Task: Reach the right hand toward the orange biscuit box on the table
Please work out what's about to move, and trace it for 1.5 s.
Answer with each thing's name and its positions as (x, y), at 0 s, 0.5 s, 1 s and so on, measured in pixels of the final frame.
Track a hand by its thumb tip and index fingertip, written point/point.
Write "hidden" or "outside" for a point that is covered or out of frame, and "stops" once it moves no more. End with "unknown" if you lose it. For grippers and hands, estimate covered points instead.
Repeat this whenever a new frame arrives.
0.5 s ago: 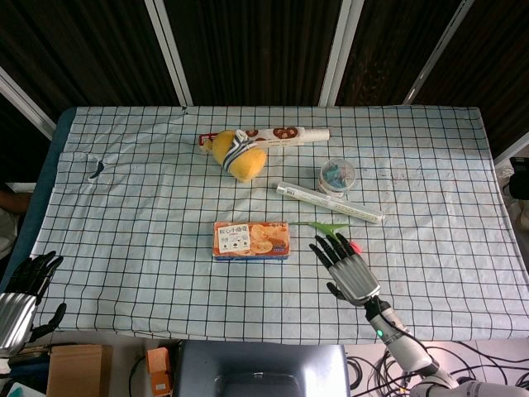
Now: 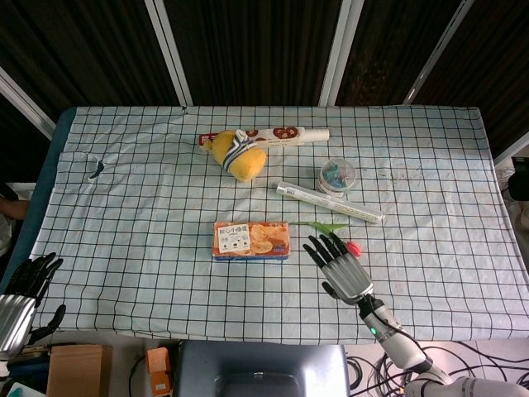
right robot hand: (323, 283)/(304, 245) (306, 275)/(287, 240) (293, 269)/(277, 245) (299, 270)/(281, 244)

